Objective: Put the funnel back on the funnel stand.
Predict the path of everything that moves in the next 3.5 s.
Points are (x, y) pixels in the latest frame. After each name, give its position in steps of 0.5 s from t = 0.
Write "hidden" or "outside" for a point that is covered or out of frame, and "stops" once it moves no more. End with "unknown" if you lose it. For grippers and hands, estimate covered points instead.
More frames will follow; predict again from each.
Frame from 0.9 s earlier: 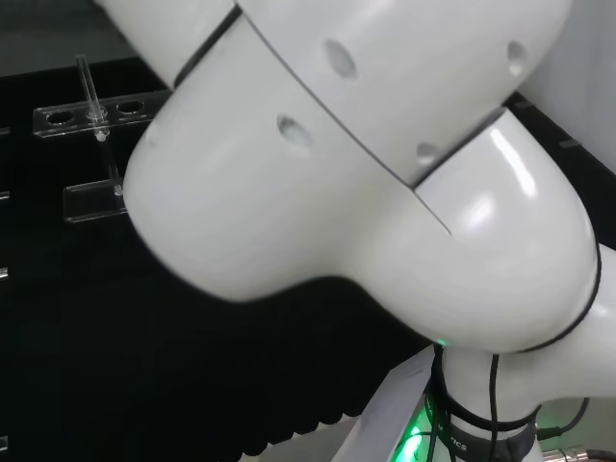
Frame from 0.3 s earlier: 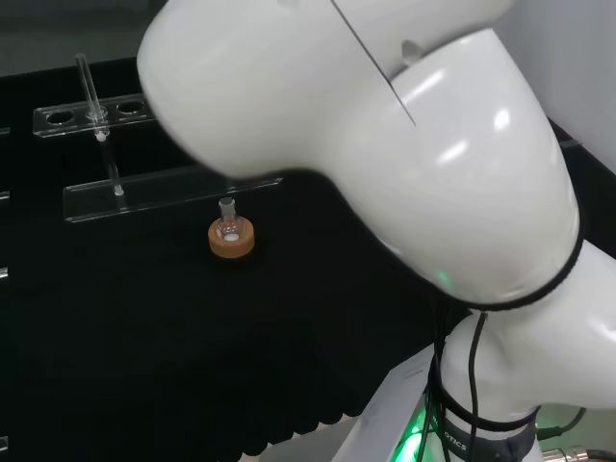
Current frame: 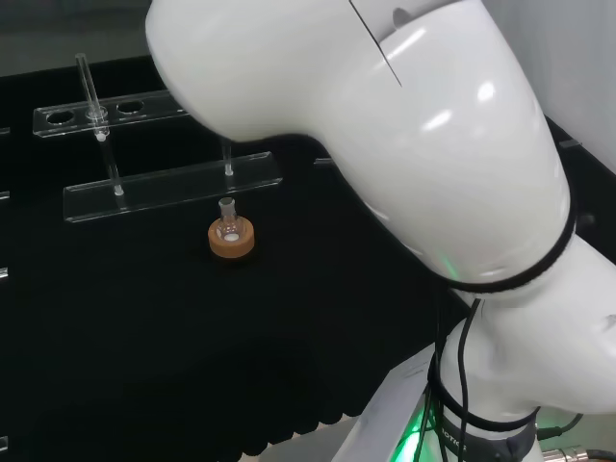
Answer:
robot's hand: (279, 28) (271, 27) (264, 29) (258, 36) (257, 47) (259, 66) (241, 63) (243, 41)

